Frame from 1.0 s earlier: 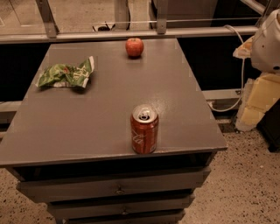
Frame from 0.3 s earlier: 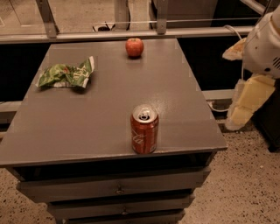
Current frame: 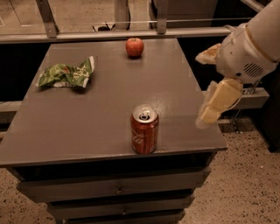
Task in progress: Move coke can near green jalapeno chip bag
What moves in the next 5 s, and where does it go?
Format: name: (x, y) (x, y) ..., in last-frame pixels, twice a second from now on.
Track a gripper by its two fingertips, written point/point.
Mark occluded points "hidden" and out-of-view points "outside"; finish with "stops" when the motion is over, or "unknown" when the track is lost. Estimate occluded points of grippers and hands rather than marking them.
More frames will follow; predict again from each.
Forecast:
red coke can: (144, 129) (144, 129) (144, 129) (144, 129) (144, 129) (149, 117) (162, 95) (162, 87) (154, 84) (131, 72) (108, 61)
robot gripper: (200, 125)/(197, 59) (173, 129)/(170, 66) (153, 141)/(150, 81) (144, 145)/(141, 90) (136, 147)/(136, 102) (140, 128)/(145, 100) (152, 102)/(158, 78) (151, 93)/(158, 69) (143, 90)/(150, 66) (121, 78)/(127, 56) (99, 66)/(105, 47)

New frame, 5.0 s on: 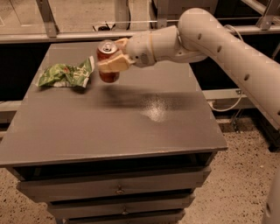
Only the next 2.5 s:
red coke can: (108, 61) (101, 65) (100, 67) (98, 69) (98, 70) (98, 71)
robot gripper: (99, 66)/(105, 47) (92, 67)/(98, 50) (91, 69)/(97, 52) (88, 72)/(95, 54) (91, 77)/(102, 52) (98, 83)/(113, 50)

